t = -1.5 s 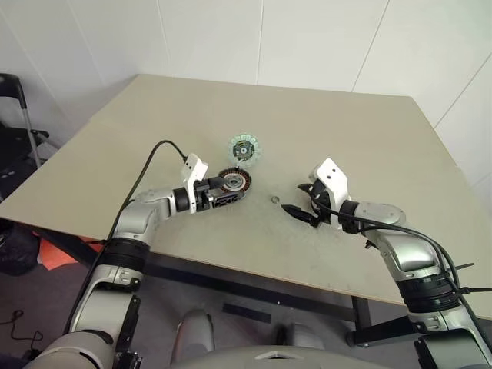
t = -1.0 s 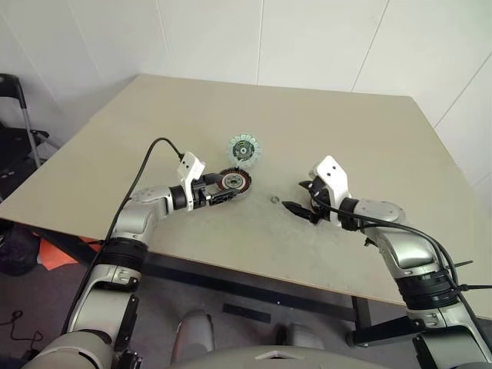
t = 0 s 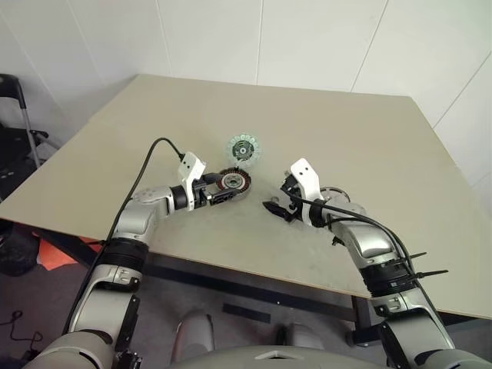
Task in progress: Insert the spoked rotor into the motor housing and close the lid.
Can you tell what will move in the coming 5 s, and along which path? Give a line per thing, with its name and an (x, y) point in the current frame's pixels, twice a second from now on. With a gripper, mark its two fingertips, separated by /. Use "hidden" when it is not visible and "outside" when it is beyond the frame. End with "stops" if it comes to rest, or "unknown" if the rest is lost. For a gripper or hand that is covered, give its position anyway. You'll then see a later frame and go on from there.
round lid with circuit board: (244, 151) (244, 151) (244, 151) (244, 151) (244, 151) (244, 151) (243, 150) (239, 150) (240, 149) (250, 149) (258, 151)
small metal ring: (275, 200) (276, 201) (277, 202) (286, 213) (304, 228) stops
left gripper: (224, 176)/(239, 191) (223, 175)/(239, 190) (223, 175)/(238, 190) (223, 175)/(239, 190) (223, 177)/(239, 191) (221, 176)/(236, 191) (206, 178)/(222, 192) (200, 180)/(216, 193) (198, 179)/(215, 192) stops
right gripper: (281, 188)/(262, 203) (280, 193)/(268, 203) (278, 198)/(273, 203) (287, 210)/(283, 214) (305, 224)/(301, 230) (276, 180)/(270, 197) (244, 167)/(245, 196) (236, 175)/(236, 204) (236, 179)/(236, 203) (238, 184)/(239, 196) (241, 184)/(242, 194)

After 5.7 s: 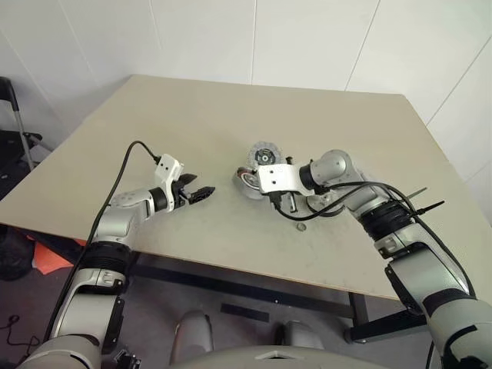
motor housing with copper coils: (252, 183) (265, 181) (260, 185) (249, 191) (246, 193) (247, 192) (246, 192) (250, 187) (257, 178) (260, 173) (270, 181)
round lid with circuit board: (265, 157) (268, 157) (263, 158) (256, 158) (261, 159) (260, 159) (254, 157) (270, 159) (288, 162) (286, 154) (292, 158)
right gripper: (258, 182)/(260, 192) (270, 183)/(271, 192) (265, 187)/(267, 197) (256, 192)/(258, 202) (253, 193)/(255, 204) (254, 191)/(257, 206) (254, 190)/(258, 206) (256, 189)/(258, 199) (258, 184)/(261, 194) (263, 179)/(266, 189) (274, 186)/(277, 196)

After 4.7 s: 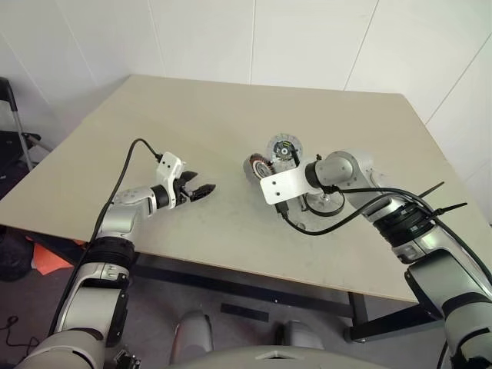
motor housing with copper coils: (260, 171) (276, 188) (269, 192) (261, 197) stops
round lid with circuit board: (284, 150) (298, 164) (282, 161) (266, 159) stops
left gripper: (198, 174)/(216, 185) (198, 174)/(216, 185) (198, 174)/(216, 186) (198, 174)/(216, 186) (207, 180)/(223, 191) (224, 181)/(239, 195) (226, 181)/(241, 195) (224, 181)/(239, 195) (223, 180)/(238, 195) stops
right gripper: (265, 177)/(268, 187) (281, 192)/(284, 202) (276, 188)/(279, 203) (271, 184)/(274, 204) (295, 220)/(289, 234) (305, 223)/(298, 234) (311, 224)/(302, 234) (312, 221)/(303, 231) (310, 222)/(302, 231) (308, 223)/(302, 231) (304, 218)/(298, 224)

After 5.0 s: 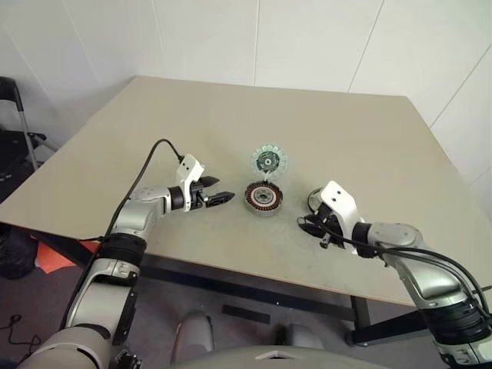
small metal ring: (301, 221) (276, 192) (264, 184) (261, 191) (260, 197) stops
right gripper: (304, 218)/(298, 224) (279, 188)/(274, 195) (267, 179)/(262, 187) (265, 187)/(258, 194) (263, 193)/(258, 200) (264, 192)/(259, 200) (267, 186)/(258, 200) (267, 181)/(259, 194) (262, 186)/(260, 190) (261, 189)/(258, 193) (262, 184)/(259, 187)

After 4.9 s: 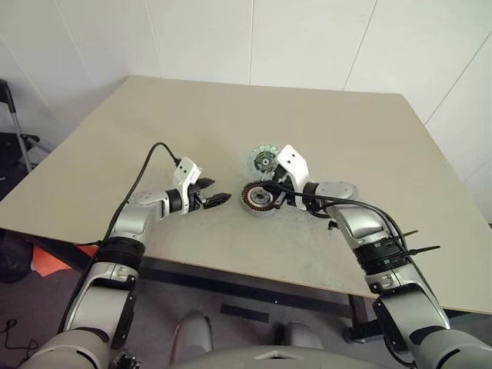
spoked rotor: (324, 202) hidden hidden (324, 202) (324, 202) (324, 202) (326, 202) (327, 203) (318, 186) (280, 183) (269, 184)
right gripper: (263, 182)/(261, 185) (257, 191)/(254, 194) (256, 194)/(253, 197) (255, 196)/(252, 199) (273, 175)/(271, 178) (336, 163)/(338, 168) (347, 194)/(348, 198) (332, 201)/(334, 205) (323, 183)/(325, 188) (287, 180)/(288, 185) (275, 181)/(277, 186)

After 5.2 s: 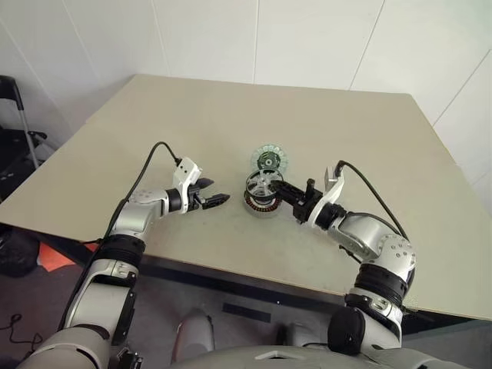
spoked rotor: (264, 184) (262, 187) (262, 192) (263, 194) stops
right gripper: (271, 181)/(272, 187) (268, 183)/(269, 188) (267, 184)/(269, 194) (271, 182)/(273, 195) (279, 182)/(281, 186) (270, 178)/(272, 182) (258, 172)/(259, 176) (264, 181)/(264, 184) (262, 182)/(263, 186) (265, 179)/(266, 187) (274, 179)/(278, 199)

